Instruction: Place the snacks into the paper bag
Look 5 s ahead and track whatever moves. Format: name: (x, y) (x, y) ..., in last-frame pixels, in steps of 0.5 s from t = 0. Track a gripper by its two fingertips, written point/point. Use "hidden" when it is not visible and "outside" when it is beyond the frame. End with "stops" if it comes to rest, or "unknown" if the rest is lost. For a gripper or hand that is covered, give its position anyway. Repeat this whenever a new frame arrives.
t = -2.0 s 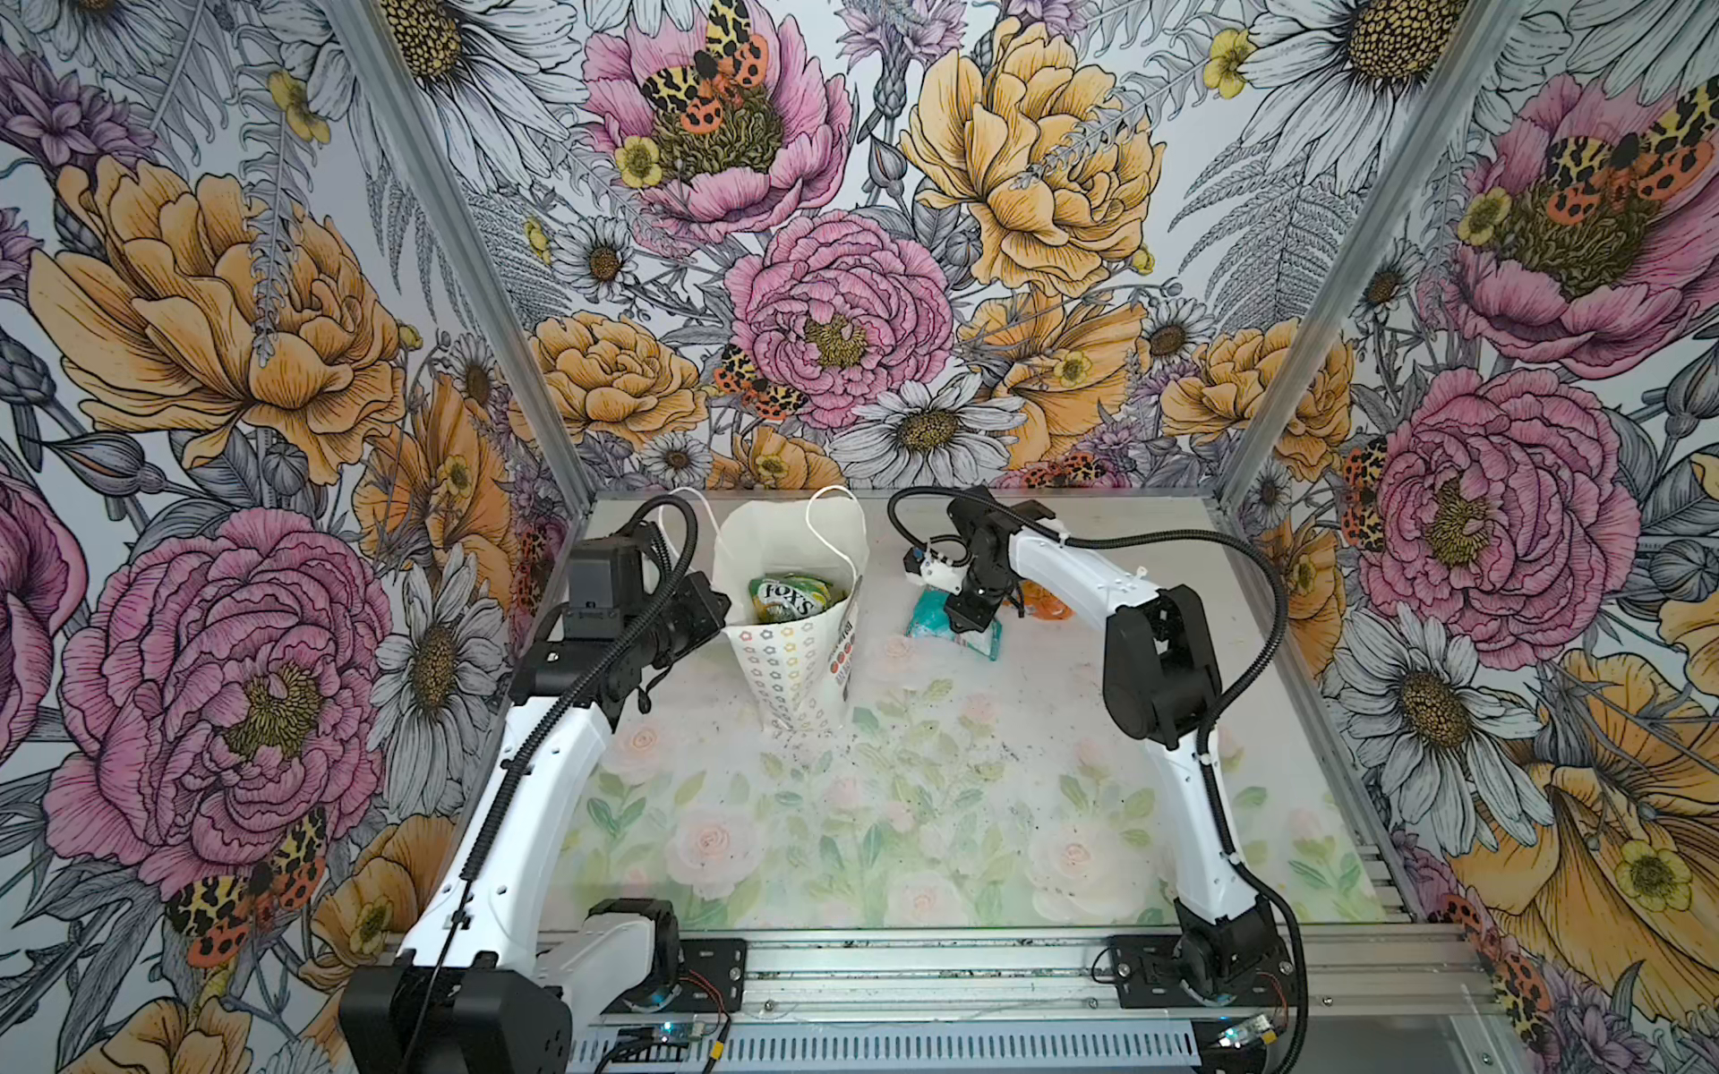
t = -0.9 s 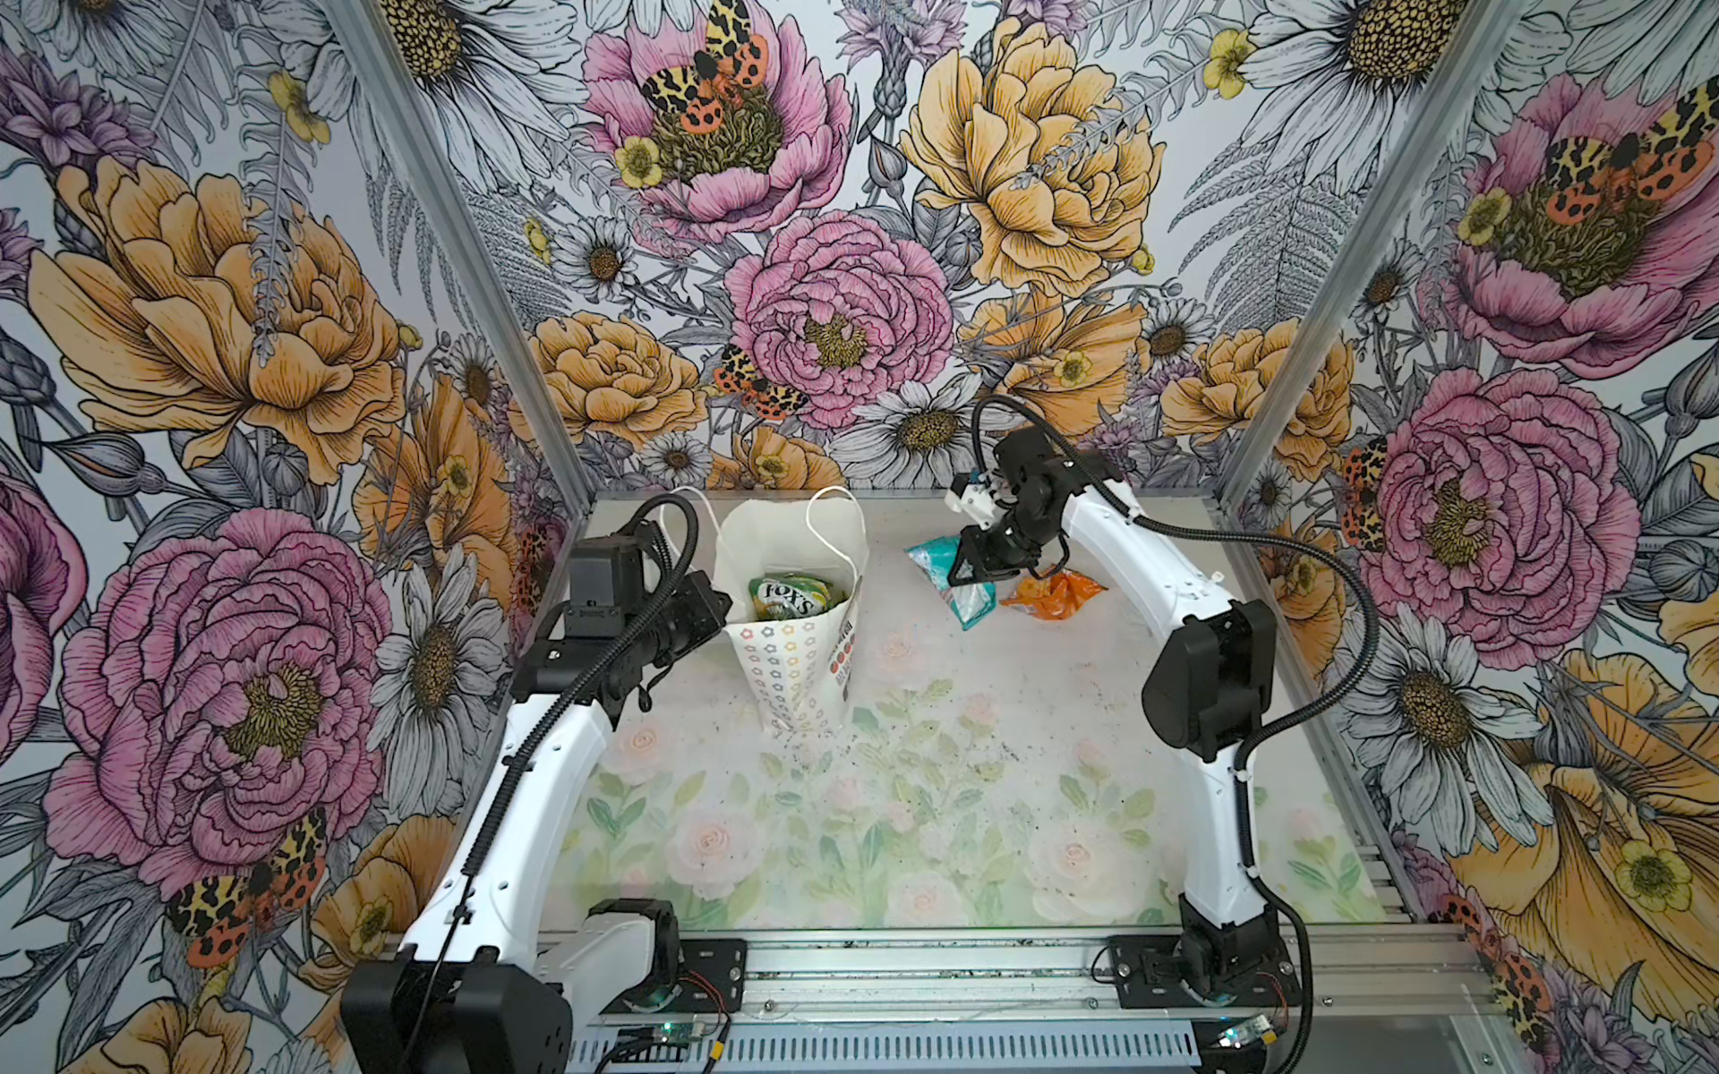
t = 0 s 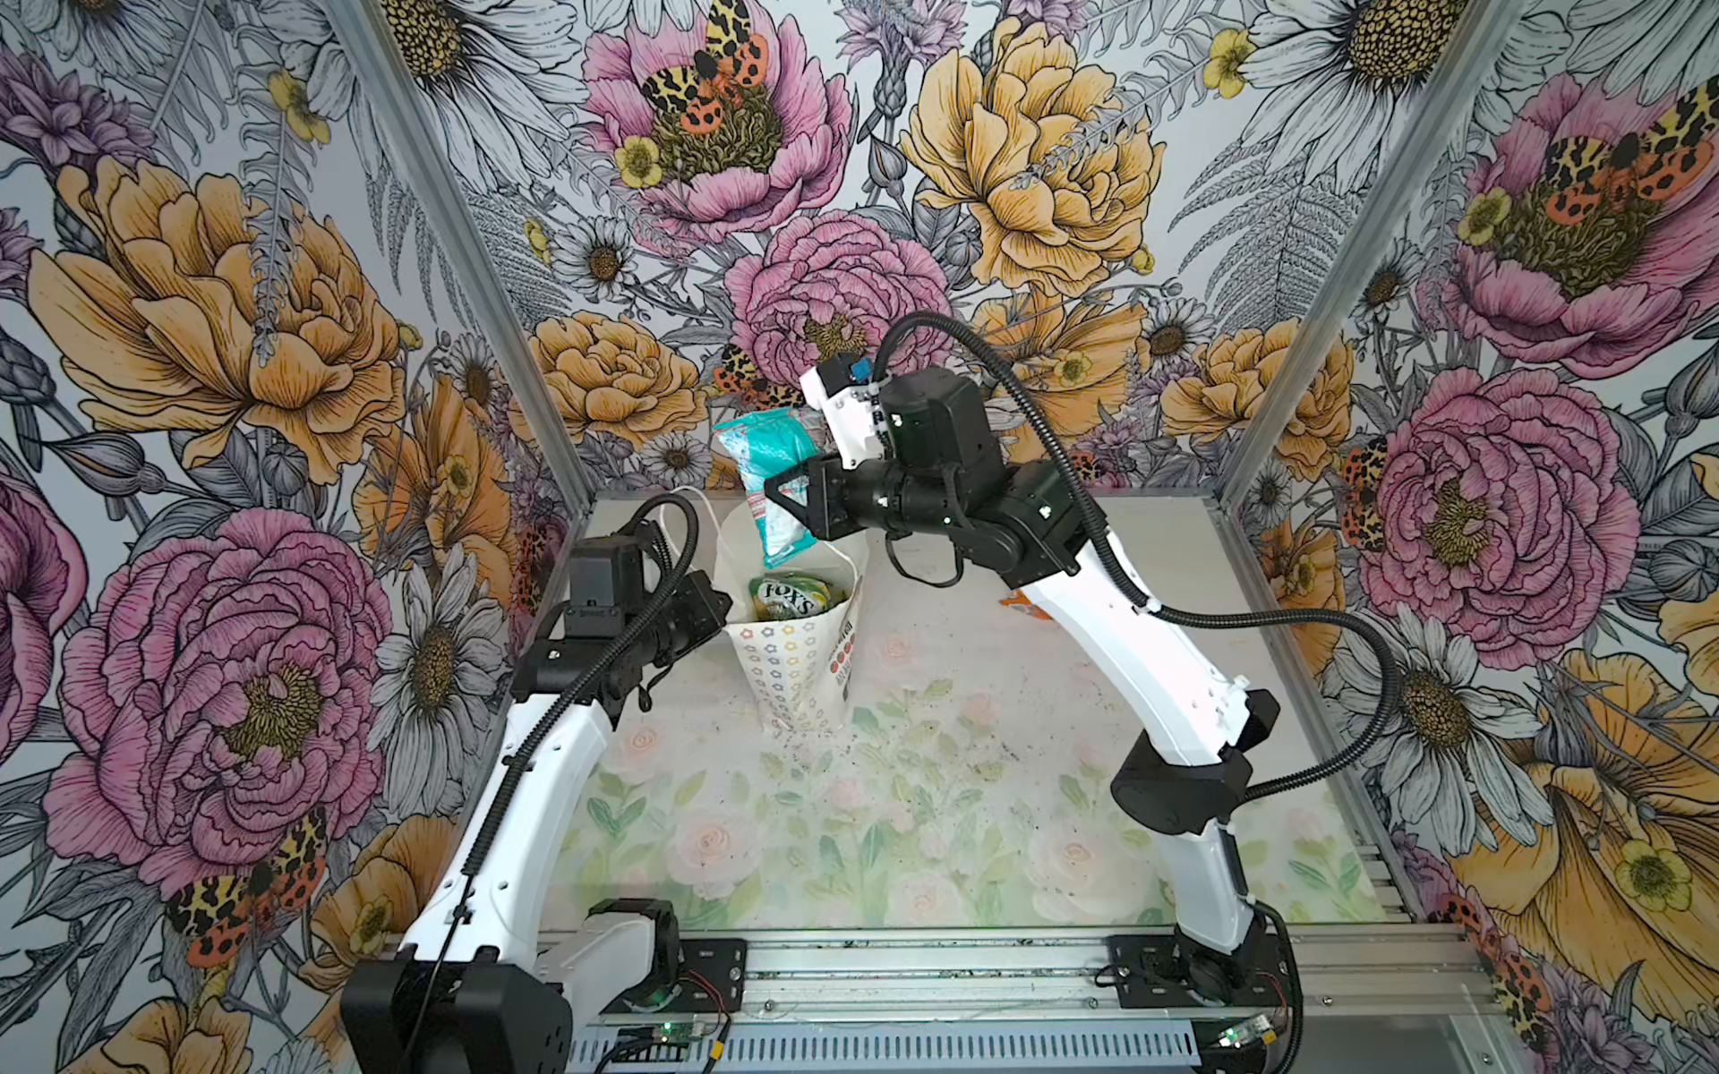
teal snack packet: (774, 481) (755, 505) (762, 535) (770, 557) (777, 571) (782, 583) (786, 595) stops
robot's right gripper: (777, 484)/(781, 483) (755, 513)/(759, 512) (772, 544)/(777, 542) (783, 572)/(788, 570) (792, 602)/(797, 600) (799, 608)/(804, 606) (802, 619)/(810, 616) (794, 625)/(814, 617) (804, 592)/(838, 575) (948, 473)/(1007, 465) (1026, 464)/(1090, 472)

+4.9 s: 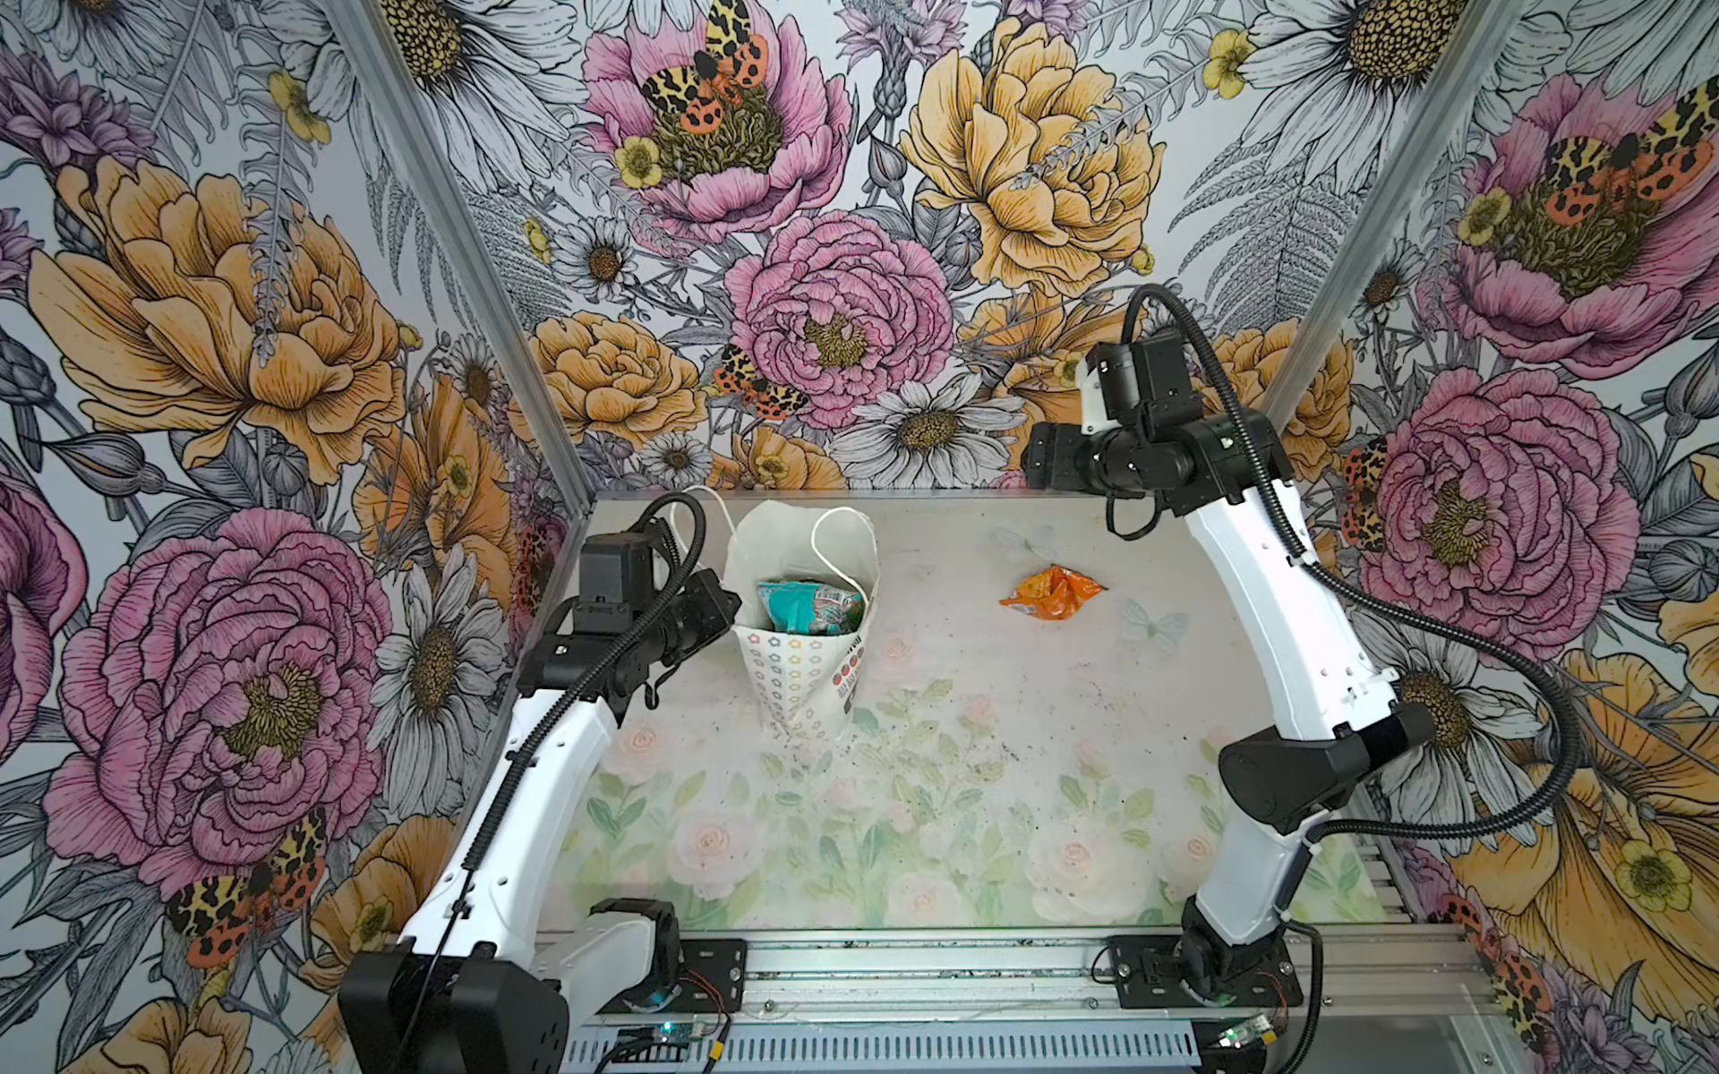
orange snack packet: (1053, 593) (1053, 593) (1053, 593) (1053, 593) (1044, 575) (1023, 530) (1002, 485) (916, 491) (786, 532) (774, 552) (787, 564)
robot's right gripper: (1023, 460)/(1087, 466) (1029, 485)/(1089, 487) (1044, 533)/(1098, 528) (1030, 569)/(1085, 564) (1027, 596)/(1082, 594) (1041, 601)/(1066, 601) (1030, 522)/(1043, 524) (883, 444)/(897, 436) (756, 531)/(766, 524) (787, 560)/(799, 551) (795, 553)/(822, 534)

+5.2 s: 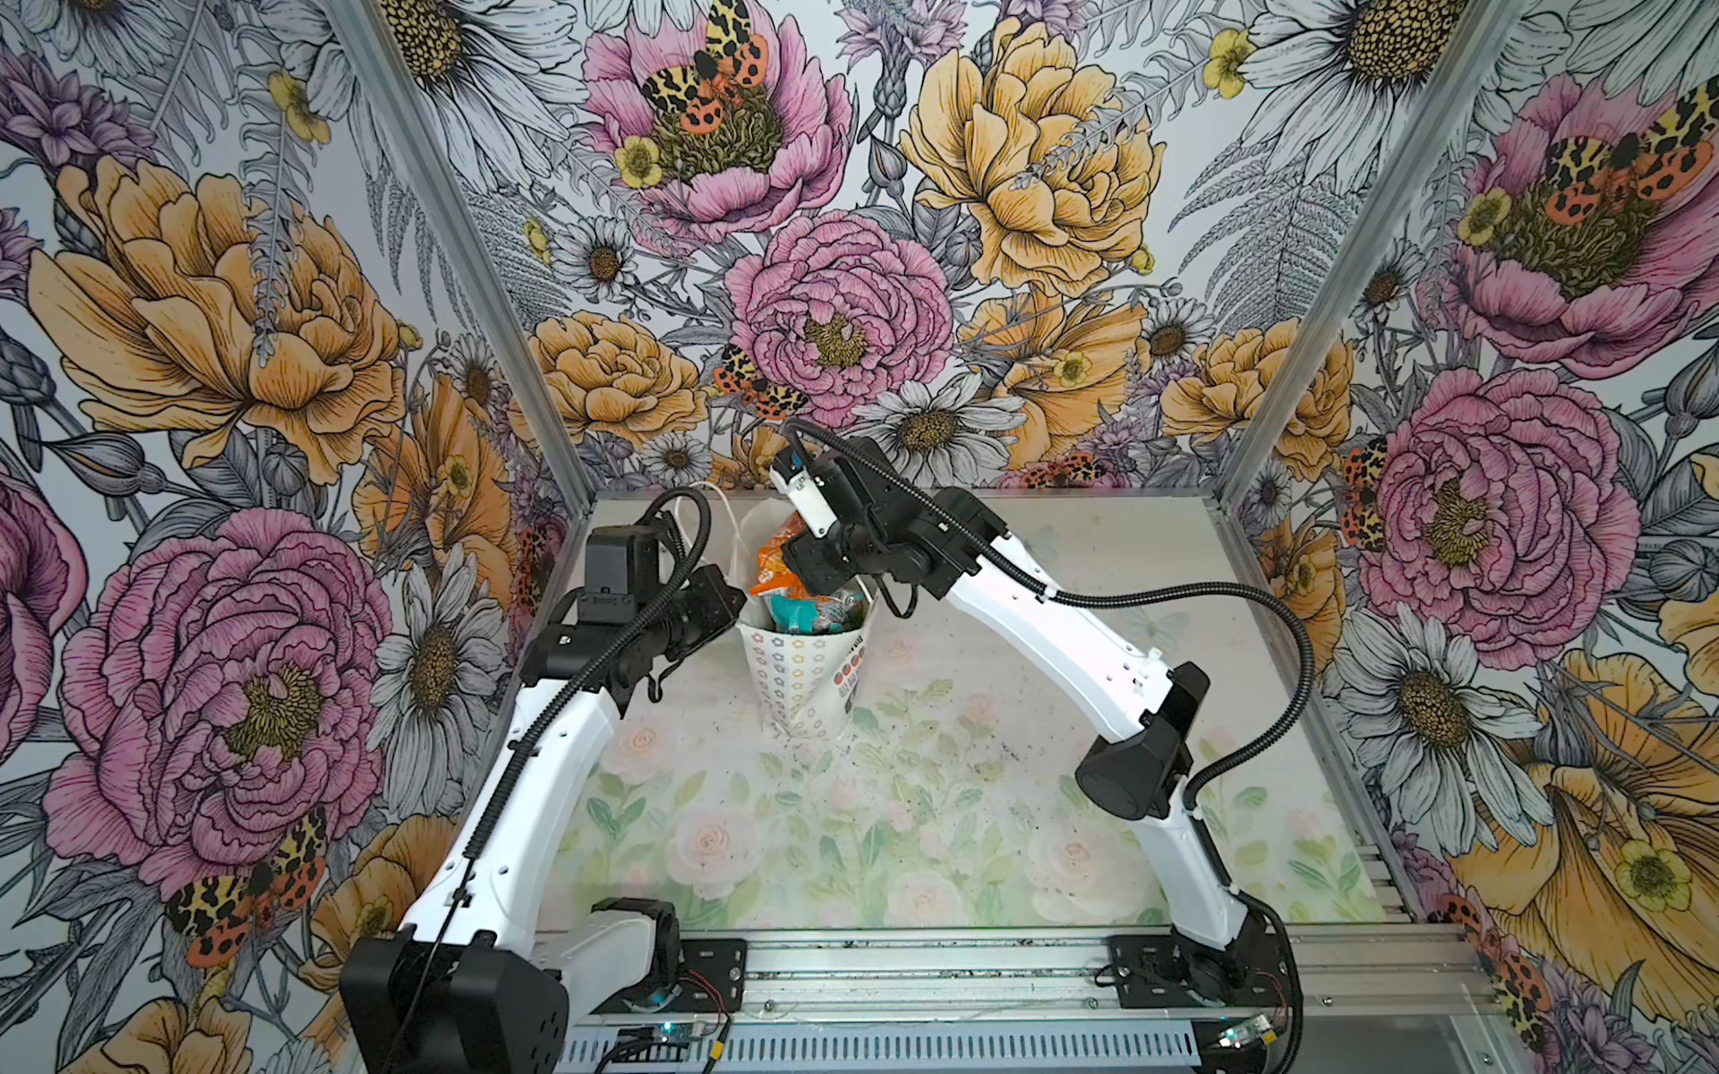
robot's left gripper: (743, 598)/(745, 596) (727, 609)/(762, 582) (703, 607)/(756, 570) (655, 567)/(717, 532) (654, 589)/(714, 552) (641, 617)/(699, 574) (644, 613)/(700, 570) (646, 614)/(701, 572) stops
robot's right gripper: (791, 556)/(826, 531) (769, 575)/(828, 528) (828, 513)/(893, 454) (992, 491)/(1072, 444) (929, 556)/(1001, 524) (845, 597)/(915, 563) (851, 574)/(924, 545) (877, 551)/(953, 528) (861, 525)/(939, 499) (781, 504)/(857, 461) (770, 511)/(836, 456)

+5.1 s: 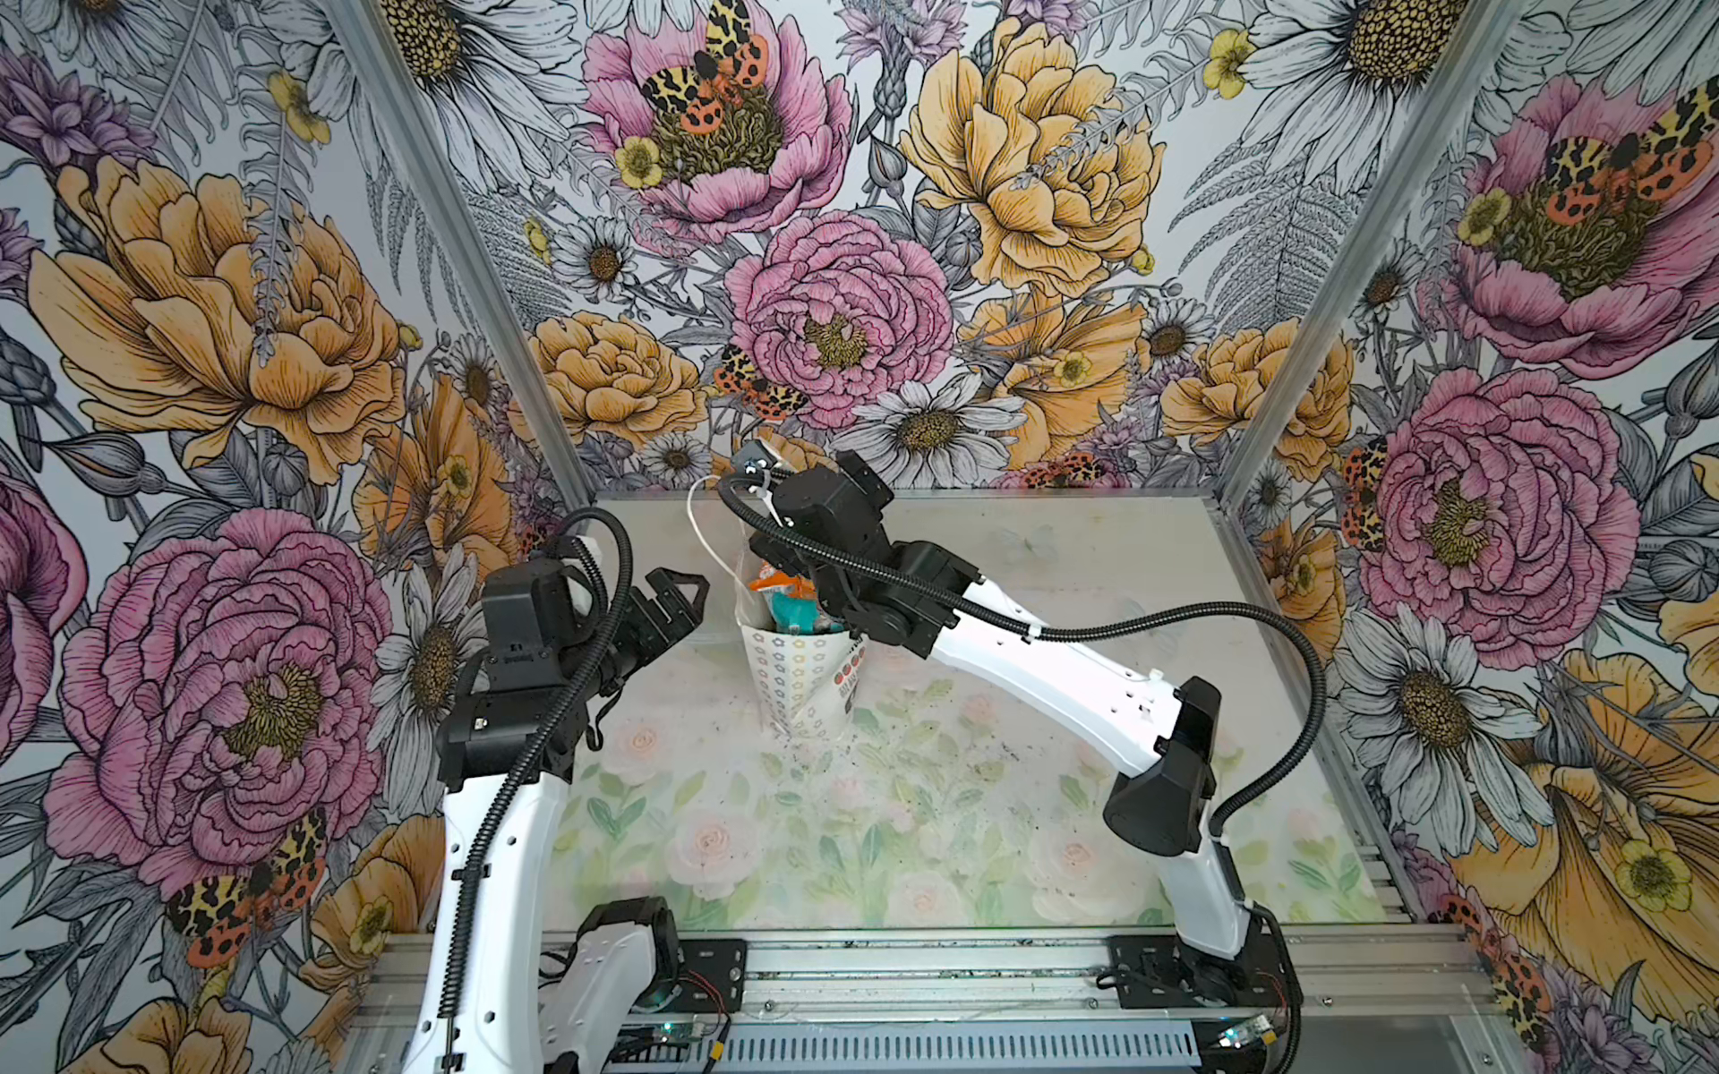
robot's left gripper: (651, 626)/(704, 583) (652, 628)/(705, 585) (652, 628)/(705, 585) (644, 593)/(697, 558) (601, 579)/(662, 553) (599, 599)/(663, 572) (603, 625)/(668, 598) (596, 649)/(664, 624) (612, 653)/(677, 631) (637, 628)/(704, 614) (639, 626)/(708, 613)
robot's right gripper: (777, 512)/(841, 456) (800, 566)/(849, 510) (811, 545)/(868, 488) (957, 476)/(1045, 425) (1165, 541)/(1261, 532) (1120, 635)/(1193, 632) (1102, 642)/(1169, 640) (1104, 628)/(1172, 626) stops

